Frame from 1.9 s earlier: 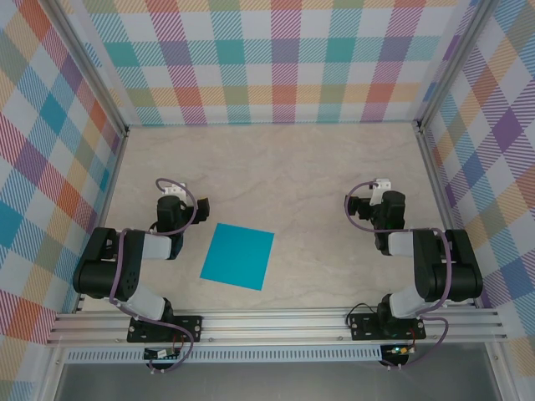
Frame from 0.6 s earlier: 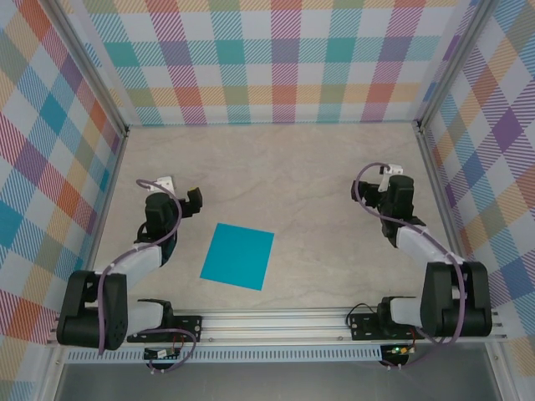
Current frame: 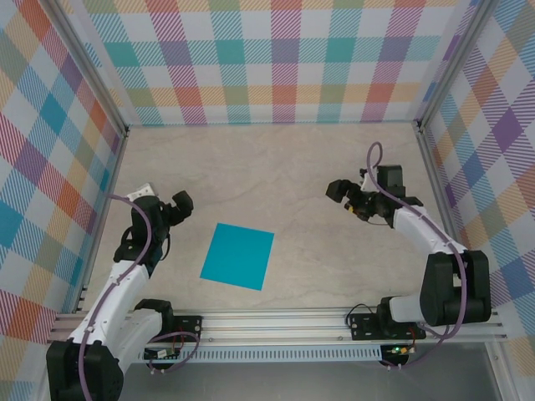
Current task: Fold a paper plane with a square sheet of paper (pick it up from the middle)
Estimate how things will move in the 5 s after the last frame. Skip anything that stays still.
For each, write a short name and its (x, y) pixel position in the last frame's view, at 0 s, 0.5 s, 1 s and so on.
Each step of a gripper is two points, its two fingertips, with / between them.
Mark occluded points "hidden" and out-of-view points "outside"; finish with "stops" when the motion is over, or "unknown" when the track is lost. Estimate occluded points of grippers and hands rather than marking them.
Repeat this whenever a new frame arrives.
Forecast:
teal square paper sheet: (238, 256) (238, 256) (238, 256) (239, 256) (244, 255) (256, 252) (259, 251) (284, 244) (287, 243) (290, 243) (304, 241)
robot's left gripper: (156, 209)/(182, 195) (171, 224)/(195, 210) (173, 231)/(196, 216) (177, 234)/(199, 219) (176, 236)/(200, 222) (175, 236)/(198, 221) (174, 238)/(197, 223) (180, 241)/(203, 226) (197, 238)/(221, 225) (198, 237)/(222, 224) (202, 236)/(226, 223)
robot's right gripper: (326, 192)/(344, 205) (281, 229)/(301, 235) (242, 252)/(264, 253) (234, 262)/(256, 262) (244, 258)/(266, 255) (250, 248)/(272, 245) (253, 253)/(275, 250) (280, 234)/(302, 235) (281, 230)/(302, 231) (270, 226)/(289, 225) (292, 218)/(312, 224)

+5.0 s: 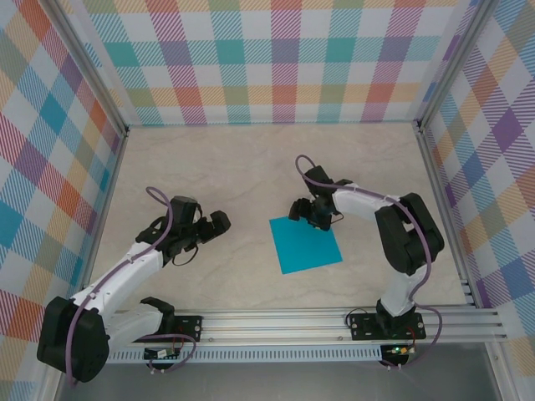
robot's left gripper: (202, 236)/(226, 223) (203, 233)/(228, 221) (200, 229)/(224, 217) (195, 228)/(221, 216) (192, 228)/(218, 218) (195, 226)/(221, 217) stops
robot's right gripper: (294, 219)/(313, 226) (289, 225)/(309, 229) (282, 245)/(301, 249) (276, 240)/(295, 246) (284, 228)/(310, 229) (283, 239)/(311, 237) stops

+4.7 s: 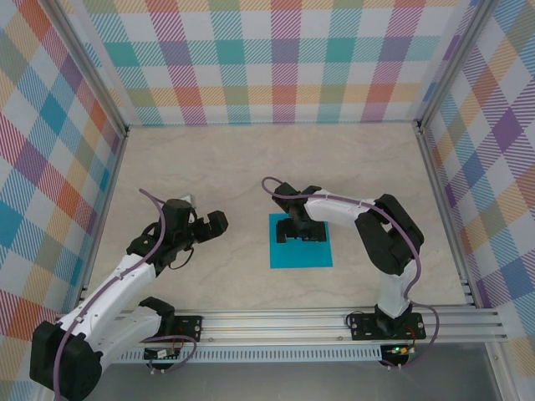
teal square paper sheet: (300, 241) (300, 241) (299, 240) (297, 237) (292, 234) (284, 231) (280, 230) (284, 232) (286, 233) stops
robot's left gripper: (198, 229)/(223, 220) (198, 229)/(223, 220) (198, 229)/(223, 220) (197, 229)/(223, 220) (197, 229)/(223, 220) (198, 228)/(223, 219) (211, 228)/(234, 219) (238, 229)/(258, 223) (269, 230)/(280, 226) (277, 230)/(278, 230) (280, 230)/(281, 229)
robot's right gripper: (285, 241)/(314, 240) (285, 241)/(313, 240) (287, 241)/(312, 240) (291, 240)/(306, 239) (291, 233)/(297, 233) (277, 214)/(283, 217) (284, 230)/(295, 236) (292, 234)/(307, 240) (293, 234)/(307, 240) (294, 234)/(309, 240) (292, 230)/(307, 237)

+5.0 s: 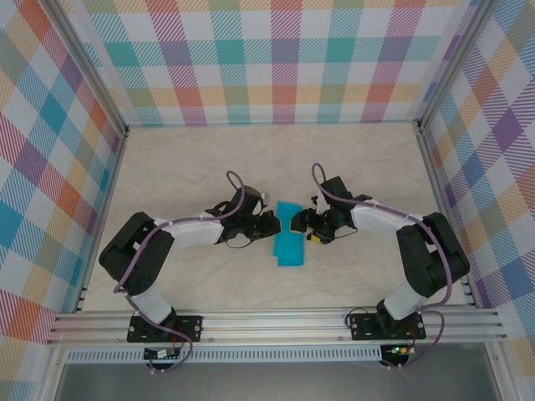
robot's left gripper: (280, 230)/(281, 229) (289, 224)/(290, 224) (293, 226)/(294, 225) (288, 228)/(289, 227) (286, 230)/(290, 228) (264, 223)/(277, 219) (255, 224)/(268, 219) (255, 224)/(268, 220) (255, 225)/(268, 221) (256, 225)/(268, 221) (259, 227)/(267, 225)
robot's right gripper: (292, 230)/(307, 237) (297, 225)/(314, 235) (303, 222)/(319, 233) (302, 230)/(314, 238) (299, 232)/(309, 238) (297, 234)/(308, 238) stops

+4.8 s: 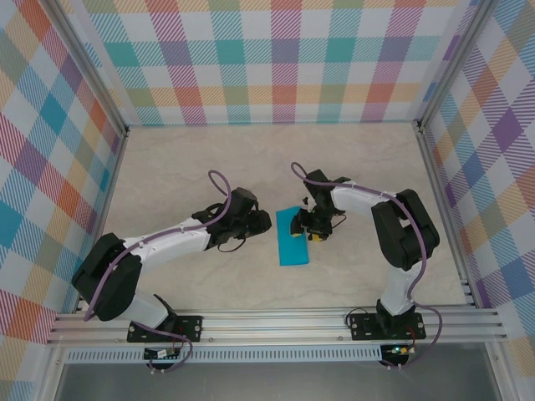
robot's left gripper: (257, 226)/(268, 222) (269, 227)/(270, 227) (279, 230)/(279, 230) stops
robot's right gripper: (296, 236)/(311, 239) (296, 236)/(311, 239) (296, 236)/(311, 239) (296, 236)/(311, 239) (298, 232)/(315, 236) (296, 225)/(298, 226) (296, 235)/(299, 236) (300, 242)/(302, 243) (298, 239)/(300, 240) (300, 248)/(302, 249) (301, 252)/(303, 252)

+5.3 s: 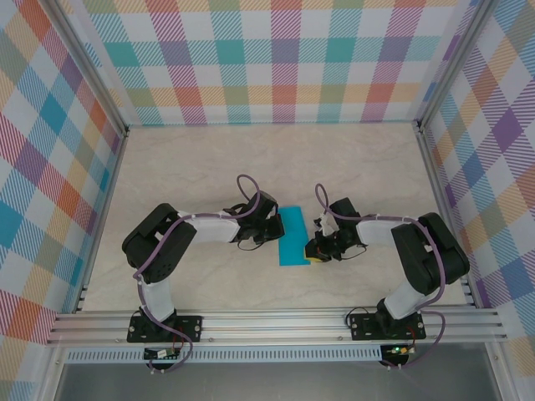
robot's right gripper: (304, 257)/(305, 257) (303, 257)/(304, 257) (304, 260)/(305, 261) (306, 263)/(307, 263) (299, 230)/(299, 230) (301, 238)/(301, 238) (299, 224)/(300, 224) (301, 229)/(301, 229) (298, 217)/(299, 217) (300, 221)/(300, 221) (300, 215)/(301, 215)

